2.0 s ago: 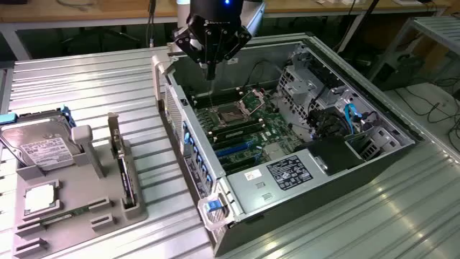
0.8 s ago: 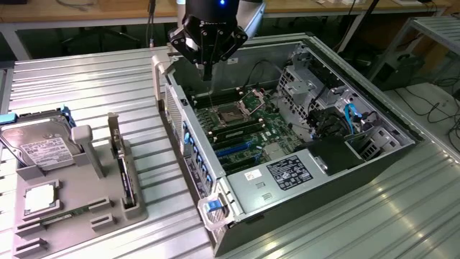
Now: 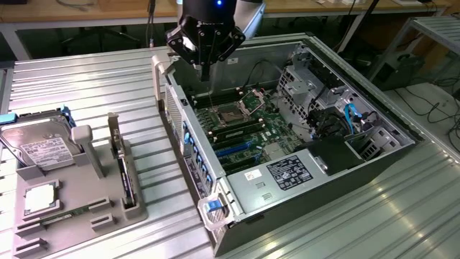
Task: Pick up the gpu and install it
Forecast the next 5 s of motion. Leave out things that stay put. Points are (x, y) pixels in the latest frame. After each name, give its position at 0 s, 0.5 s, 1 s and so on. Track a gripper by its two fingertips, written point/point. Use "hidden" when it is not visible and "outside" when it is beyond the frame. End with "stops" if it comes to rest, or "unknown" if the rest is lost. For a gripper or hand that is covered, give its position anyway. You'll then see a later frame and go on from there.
gripper: (204, 78)/(203, 78) (203, 79)/(202, 79) (202, 79)/(201, 79) (200, 79)/(200, 79) (199, 79)/(199, 80) (198, 80)/(197, 80) (197, 80)/(196, 80) (196, 81)/(195, 81) stops

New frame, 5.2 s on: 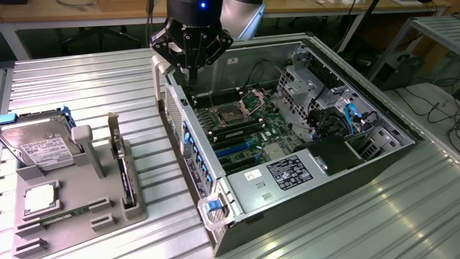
gripper: (192, 82)/(191, 82) (191, 82)/(190, 82) (189, 83)/(189, 83) (188, 83)/(187, 83) (186, 84)/(186, 84) (184, 85)/(184, 85) (183, 85)/(183, 85) (182, 86)/(181, 86) stops

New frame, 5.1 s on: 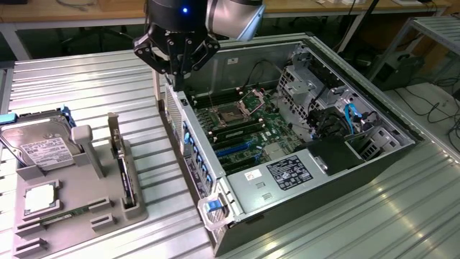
gripper: (179, 88)/(178, 88) (171, 97)/(170, 97) (161, 107)/(161, 107) (156, 109)/(156, 109) (151, 111)/(151, 111) (147, 113)/(147, 113) (144, 115)/(143, 115) (139, 118)/(139, 118) (137, 120)/(136, 120) (134, 122)/(133, 122) (130, 124)/(130, 124)

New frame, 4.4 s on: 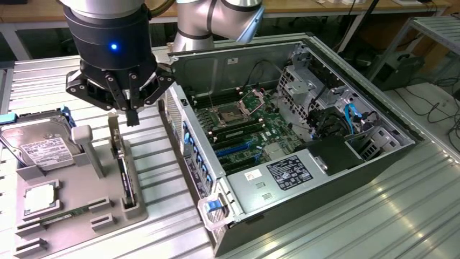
gripper: (134, 121)/(134, 121) (131, 124)/(130, 124) (128, 126)/(127, 126) (122, 128)/(122, 128) (120, 129)/(119, 129) (115, 131)/(114, 131) (113, 131)/(113, 132) (114, 131)/(113, 132) (114, 131)/(113, 132) (116, 131)/(110, 132) (125, 129)/(101, 133)

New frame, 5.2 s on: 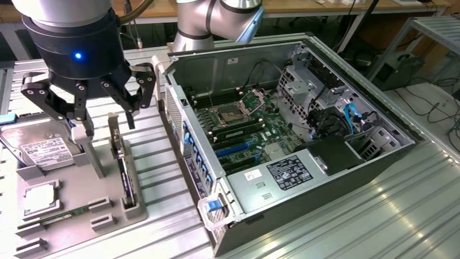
gripper: (128, 127)/(96, 132) (130, 125)/(94, 133) (130, 125)/(94, 134) (130, 126)/(95, 134) (130, 127)/(95, 135) (131, 129)/(96, 137) (131, 130)/(97, 139) (132, 132)/(97, 141) (132, 135)/(98, 143) (133, 136)/(99, 145) (133, 139)/(100, 147)

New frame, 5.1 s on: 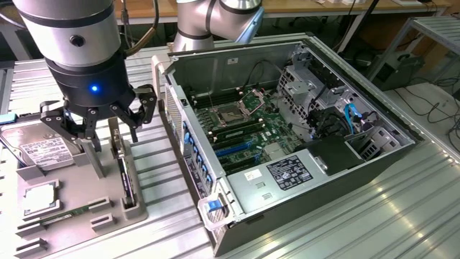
gripper: (133, 139)/(101, 148) (134, 141)/(101, 149) (134, 143)/(102, 151) (135, 145)/(103, 153) (135, 147)/(104, 155) (135, 148)/(104, 156) (136, 149)/(105, 157) (136, 150)/(105, 158) (136, 151)/(106, 159) stops

